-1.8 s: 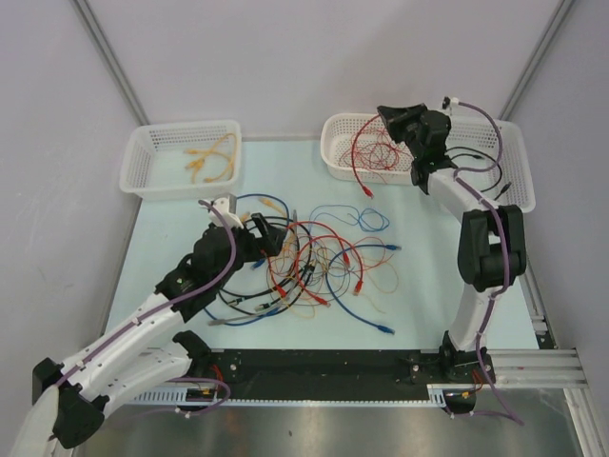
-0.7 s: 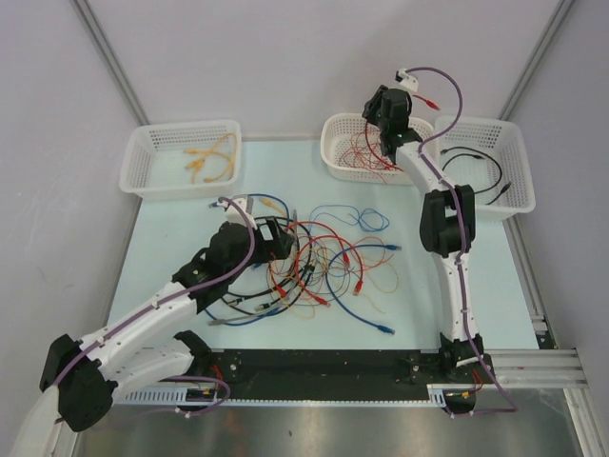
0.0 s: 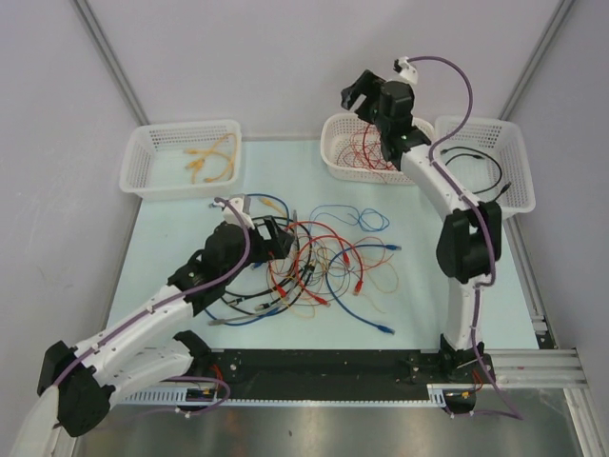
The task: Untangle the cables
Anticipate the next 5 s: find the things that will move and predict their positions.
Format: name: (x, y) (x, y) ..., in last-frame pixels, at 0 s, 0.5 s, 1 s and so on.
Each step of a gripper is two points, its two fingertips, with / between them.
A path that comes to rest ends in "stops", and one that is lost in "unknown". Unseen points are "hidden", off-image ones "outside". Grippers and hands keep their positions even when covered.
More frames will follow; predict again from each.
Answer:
red ethernet cable: (379, 148) (379, 149) (379, 149) (379, 149) (379, 150) (377, 145) (376, 139) (378, 134) (387, 124) (390, 118) (382, 116)
robot's left gripper: (264, 237)/(292, 235) (259, 240)/(287, 237) (262, 246)/(290, 243) (268, 250)/(297, 248) (272, 251)/(300, 249) (272, 251)/(300, 249) (272, 251)/(299, 249) (272, 252)/(299, 250) (275, 257)/(302, 255) stops
robot's right gripper: (344, 93)/(368, 104) (348, 123)/(372, 130) (363, 124)/(378, 131) (356, 124)/(370, 133) (357, 140)/(367, 145) (362, 138)/(362, 138) (366, 108)/(366, 108) (363, 110)/(363, 111) (376, 111)/(376, 111) (380, 110)/(380, 110) (368, 100)/(368, 100)

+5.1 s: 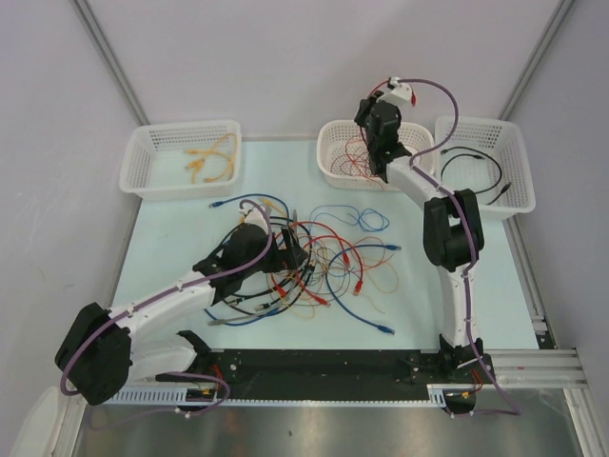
red ethernet cable: (381, 116) (379, 125) (379, 142) (375, 149) (371, 154) stops
red ethernet cable: (325, 268) (325, 268) (325, 268) (325, 268) (325, 268) (325, 268) (325, 268) (323, 258) (319, 242) (318, 224) (321, 257)
robot's left gripper: (279, 256)/(306, 253) (280, 256)/(307, 253) (282, 258)/(308, 255) (279, 238)/(307, 235) (246, 208)/(275, 200) (263, 239)/(291, 236) (277, 243)/(301, 242) (281, 264)/(300, 265) (296, 247)/(296, 247) (292, 218)/(292, 218) (305, 251)/(310, 253)
robot's right gripper: (365, 102)/(365, 102) (361, 119)/(362, 119) (365, 132)/(366, 132) (348, 135)/(370, 143) (325, 144)/(354, 150) (337, 246)/(364, 244) (344, 257)/(371, 255) (346, 261)/(373, 259) (349, 257)/(375, 255) (351, 247)/(376, 246) (355, 245)/(380, 243)

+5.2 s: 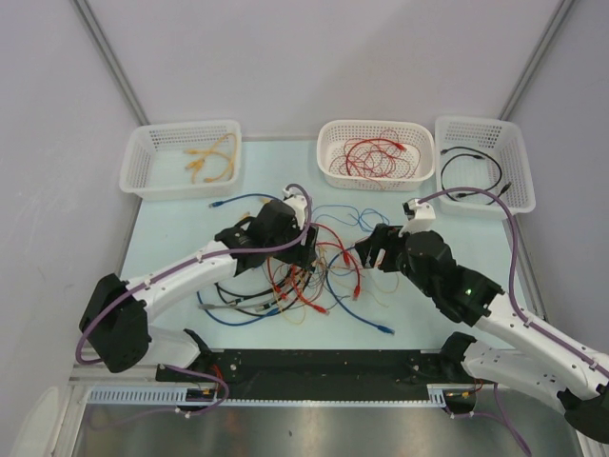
red ethernet cable: (323, 272) (324, 273) (324, 273) (325, 272) (327, 271) (328, 272) (328, 286) stops
thin yellow wire: (302, 280) (302, 280) (302, 280) (298, 272) (292, 258) (284, 217) (296, 221) (302, 233) (304, 238) (304, 238) (310, 238)
thin dark wire: (314, 269) (314, 269) (314, 269) (312, 268) (308, 265) (304, 246) (310, 242) (314, 248) (315, 250) (316, 253) (320, 265)
robot's left gripper: (291, 248)/(314, 257) (266, 248)/(285, 250) (274, 255)/(294, 257) (286, 260)/(286, 260) (279, 240)/(279, 240) (281, 189)/(281, 189) (302, 191)/(302, 191) (306, 204)/(306, 204) (309, 208)/(309, 208) (311, 213)/(311, 213) (283, 203)/(313, 215)
robot's right gripper: (357, 245)/(382, 243) (358, 246)/(384, 245) (360, 248)/(385, 247) (360, 247)/(386, 247) (362, 248)/(388, 247) (360, 239)/(385, 237) (339, 205)/(357, 203) (330, 195)/(341, 195) (332, 201)/(345, 197) (335, 205)/(336, 205) (351, 200)/(351, 200)

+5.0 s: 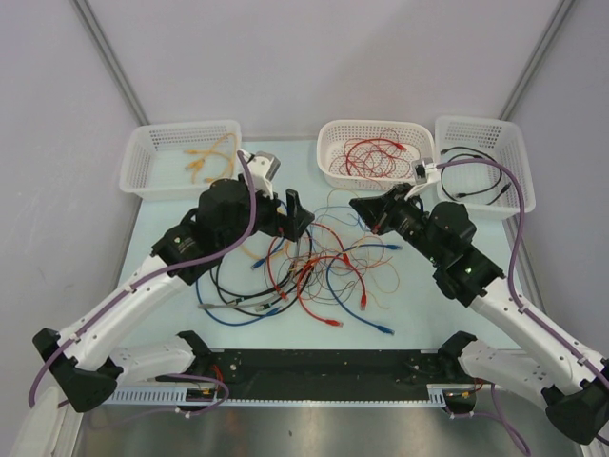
thin yellow wire: (310, 238) (310, 240) (310, 238) (296, 200) (273, 163) (242, 135) (222, 141) (215, 149) (215, 158) stops
robot's left gripper: (282, 203)/(313, 215) (301, 211)/(327, 224) (320, 208)/(322, 209) (308, 176)/(308, 176) (254, 86)/(254, 86) (203, 108)/(203, 108) (182, 100)/(182, 100) (173, 119)/(191, 103) (204, 141)/(231, 122) (270, 199)/(292, 195) (268, 230)/(299, 230)
robot's right gripper: (351, 200)/(351, 200) (347, 204)/(347, 204) (347, 210)/(347, 210) (351, 217)/(375, 212) (365, 218)/(393, 215) (364, 223)/(393, 222) (360, 224)/(389, 225) (361, 229)/(389, 231) (362, 226)/(389, 228) (367, 232)/(394, 235) (370, 236)/(398, 238)

